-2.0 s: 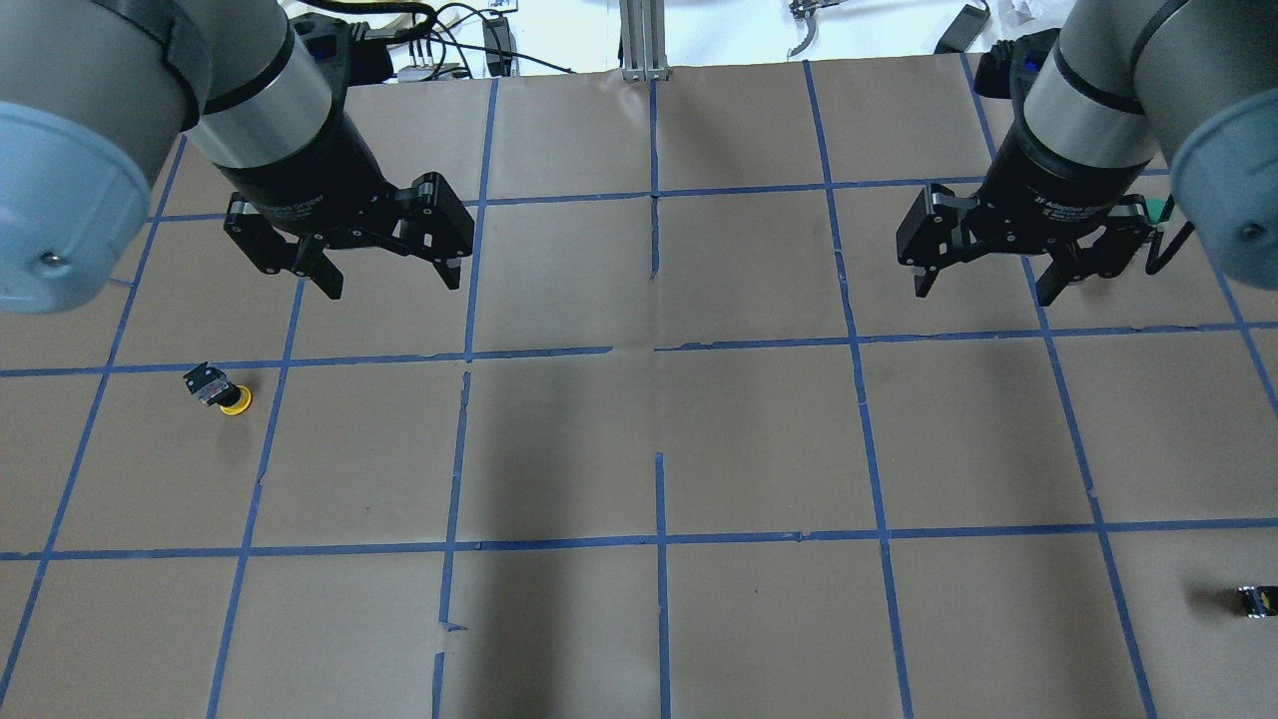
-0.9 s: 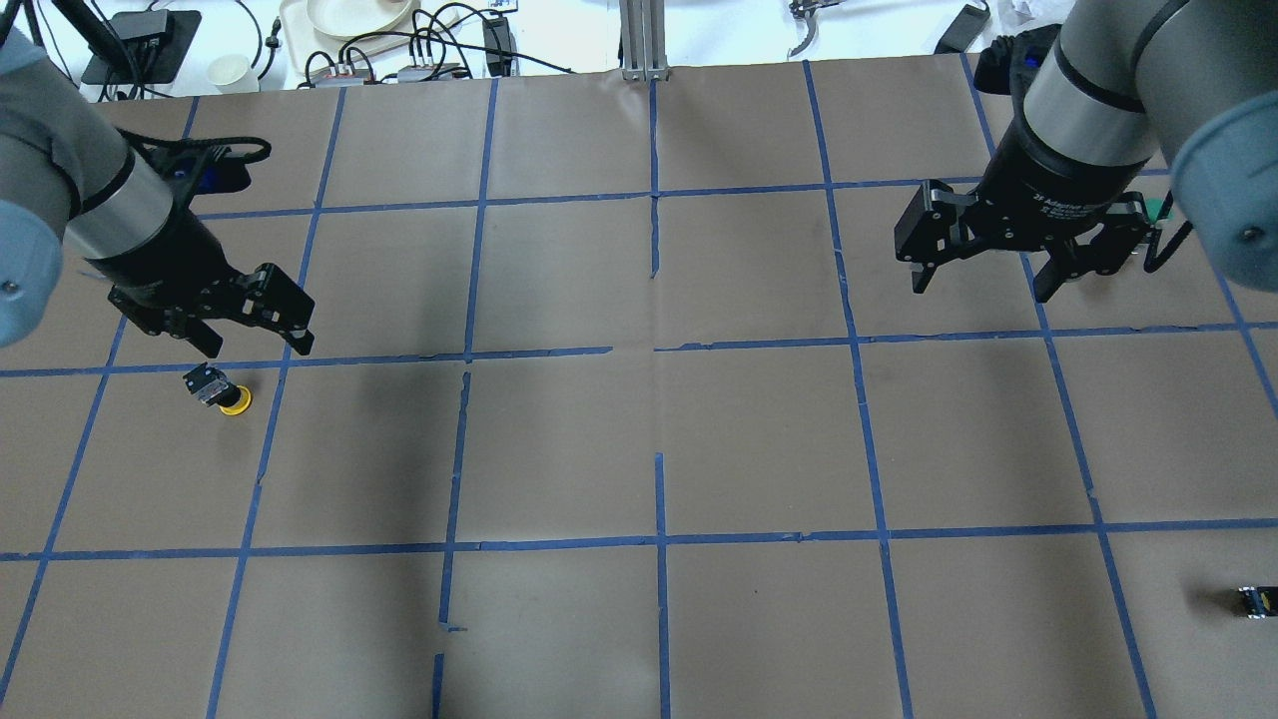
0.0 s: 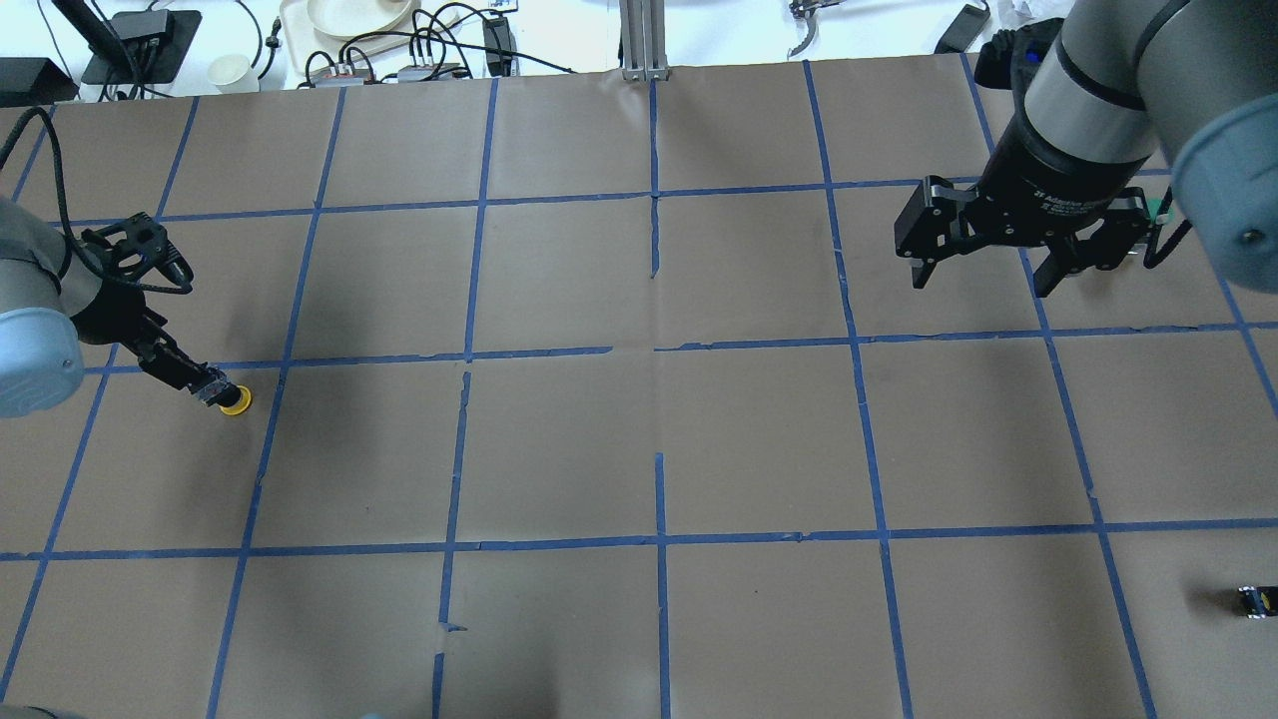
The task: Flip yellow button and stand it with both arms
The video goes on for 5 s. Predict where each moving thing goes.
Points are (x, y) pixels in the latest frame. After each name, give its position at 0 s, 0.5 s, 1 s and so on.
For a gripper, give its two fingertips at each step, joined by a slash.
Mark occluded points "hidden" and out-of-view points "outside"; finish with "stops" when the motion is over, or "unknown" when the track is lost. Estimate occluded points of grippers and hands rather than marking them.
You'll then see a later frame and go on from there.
yellow push button: (220, 391) (220, 391) (220, 391) (220, 391) (271, 387) (439, 318) (576, 247) (678, 237) (713, 218) (719, 210) (719, 205)
robot's left gripper: (162, 329)/(202, 376) (179, 341)/(206, 392) (198, 358)/(214, 410) (209, 378)/(215, 401) (293, 364)/(301, 383) (417, 315)/(423, 323) (560, 254)/(561, 255) (669, 242)/(665, 244) (706, 224)/(701, 227) (708, 210)/(702, 211) (709, 209)/(702, 210)
robot's right gripper: (921, 280)/(1032, 288) (923, 280)/(1035, 289) (924, 284)/(1036, 293) (924, 281)/(1037, 291) (923, 279)/(1035, 290) (877, 249)/(981, 281) (810, 176)/(887, 251) (784, 127)/(839, 226) (767, 125)/(815, 230) (758, 115)/(802, 224) (729, 126)/(773, 236)

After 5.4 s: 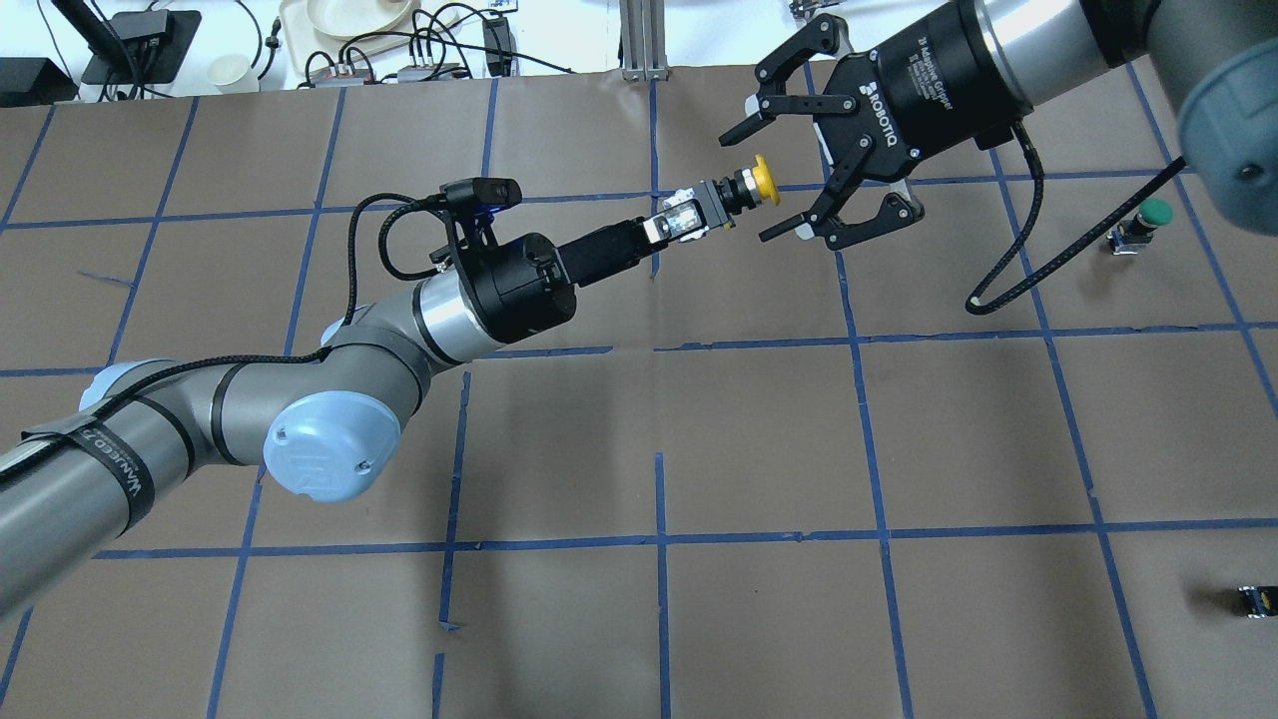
yellow push button: (719, 202) (728, 195) (736, 189) (772, 191) (862, 213) (1057, 297) (1185, 346) (1199, 362) (1210, 370) stops
robot's left gripper: (709, 209)/(703, 210) (709, 210)/(702, 211) (707, 218)/(685, 209) (694, 234)/(716, 226) (607, 235)/(665, 235) (435, 303)/(515, 312) (294, 299)/(399, 307) (290, 250)/(398, 254) (286, 240)/(396, 241) stops
robot's right gripper: (725, 143)/(763, 236) (728, 164)/(748, 213) (733, 157)/(753, 206) (778, 160)/(802, 205) (859, 180)/(887, 219) (1040, 268)/(1082, 285) (1167, 328)/(1209, 327) (1189, 353)/(1228, 347) stops

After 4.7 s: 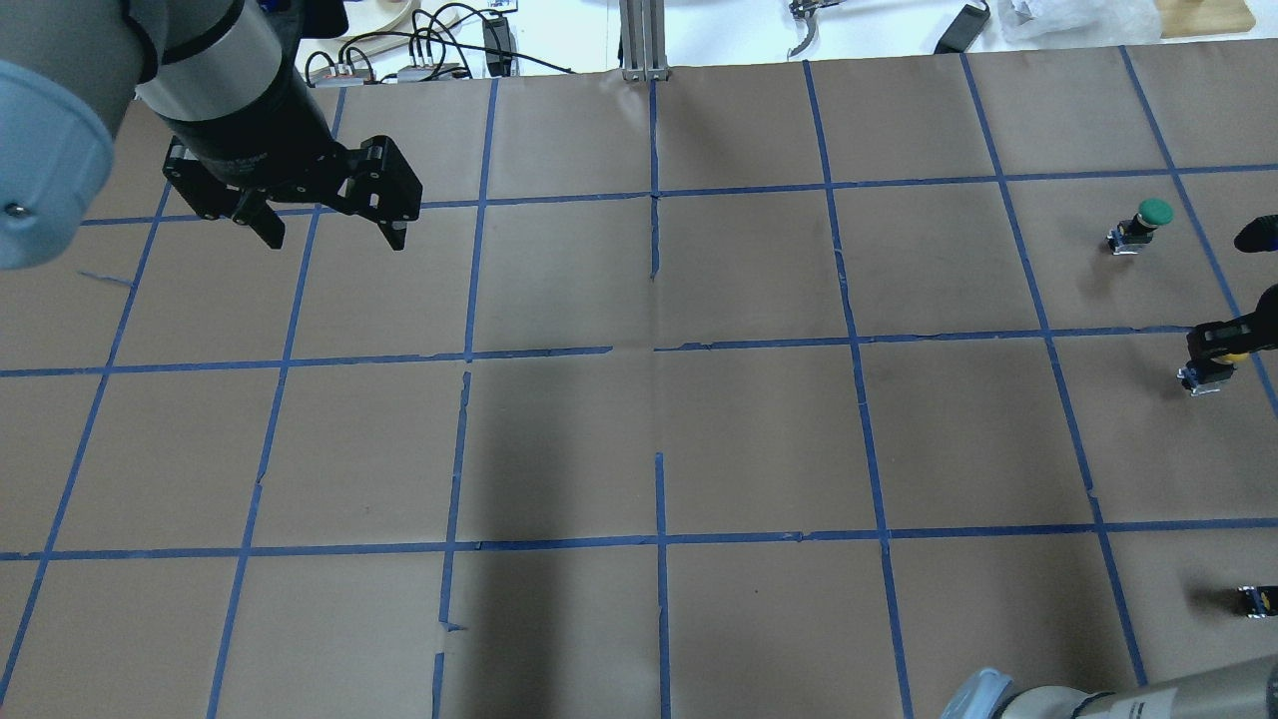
robot's right gripper: (1199, 351)/(1236, 347) (1188, 347)/(1224, 344) (1181, 346)/(1217, 344) (1186, 359)/(1223, 359) (1184, 365)/(1226, 365) (1181, 367)/(1266, 367) (1199, 331)/outside (1106, 282)/(1214, 289) (955, 277)/(1073, 274) (936, 301)/(1056, 298) (918, 316)/(1037, 316)

